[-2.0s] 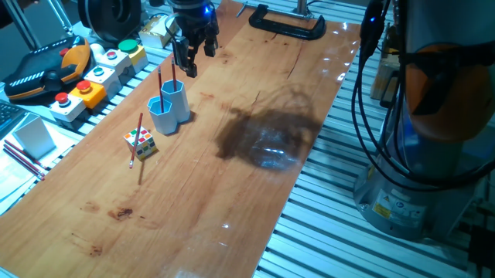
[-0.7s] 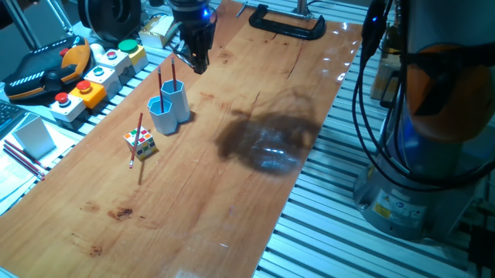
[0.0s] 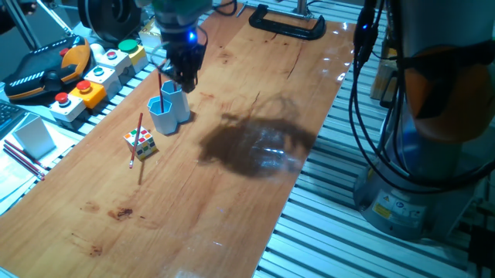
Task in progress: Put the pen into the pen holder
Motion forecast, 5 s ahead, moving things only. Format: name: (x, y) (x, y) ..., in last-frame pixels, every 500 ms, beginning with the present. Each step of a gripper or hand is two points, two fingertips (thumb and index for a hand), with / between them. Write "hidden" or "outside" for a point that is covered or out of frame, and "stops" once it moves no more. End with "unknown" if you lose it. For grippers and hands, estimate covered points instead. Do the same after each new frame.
gripper: (188, 90)/(188, 90) (183, 98)/(183, 98) (181, 101)/(181, 101) (179, 103)/(179, 103) (179, 105)/(179, 105) (180, 109)/(180, 109) (180, 110)/(180, 110) (180, 109)/(180, 109) (180, 109)/(180, 109) (180, 108)/(180, 108) (175, 112)/(175, 112)

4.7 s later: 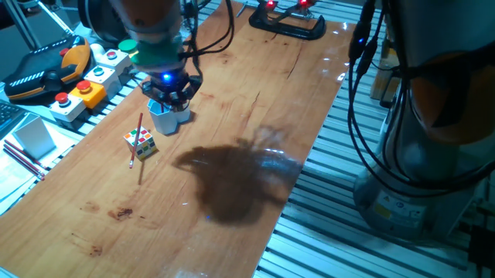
gripper: (179, 109)/(179, 109) (172, 114)/(172, 114) (170, 117)/(170, 117) (170, 117)/(170, 117) (169, 117)/(169, 117) (154, 121)/(154, 121) (139, 129)/(139, 129) (129, 138)/(129, 138) (126, 144)/(126, 144) (120, 145)/(133, 146) (123, 147)/(134, 147)

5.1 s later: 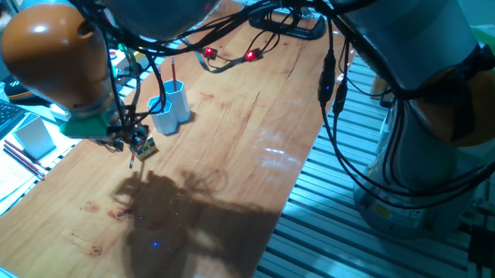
red pencil: (136, 141) (136, 141) (136, 141) (136, 141) (136, 141) (136, 141) (136, 141) (136, 141) (137, 140) (135, 131) (133, 122)
human hand: outside outside outside (36, 5)/(31, 12) (39, 8)/(34, 16) (43, 10)/(37, 18) (45, 11)/(38, 19) (46, 12)/(39, 19) (46, 12)/(39, 19) outside outside
gripper: (122, 147)/(134, 147) (120, 147)/(136, 147) (119, 146)/(138, 148) (122, 147)/(140, 148) (124, 148)/(142, 149) (126, 149)/(143, 150) (128, 150)/(144, 151) (130, 150)/(142, 151) (133, 150)/(140, 151) (134, 147)/(136, 146) (131, 133)/(133, 133)

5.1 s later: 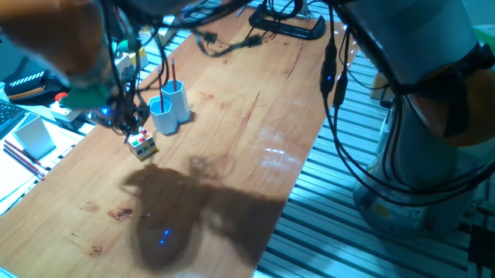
red pencil: (133, 120) (136, 112) (140, 103) (143, 96) (144, 95) (146, 95) (148, 94) (151, 89) (155, 83) (158, 80) (158, 80)
gripper: (131, 131)/(133, 131) (134, 123)/(136, 122) (137, 113)/(139, 113) (140, 106)/(142, 106) (141, 104)/(144, 104) (141, 104)/(144, 104) (141, 104)/(143, 104) (148, 92)/(151, 93) (151, 90)/(153, 90) (153, 86)/(155, 87) (153, 86)/(156, 86)

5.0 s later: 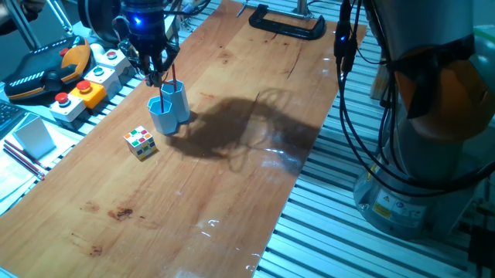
red pencil: (158, 80) (158, 80) (158, 80) (159, 80) (160, 80) (161, 81) (161, 81) (162, 82) (165, 83) (167, 86) (168, 88)

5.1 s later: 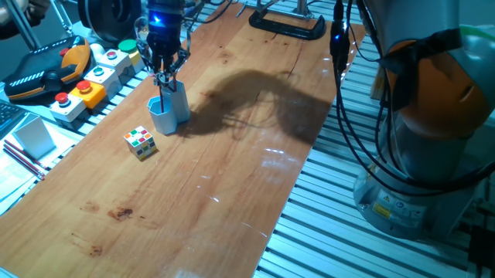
gripper: (159, 86)/(161, 86) (161, 89)/(163, 89) (162, 90)/(164, 90) (162, 90)/(164, 91) (161, 90)/(165, 91) (158, 83)/(165, 84) (155, 71)/(166, 73) (155, 67)/(155, 67) (154, 70)/(154, 70) (156, 69)/(156, 69) (158, 67)/(158, 67)

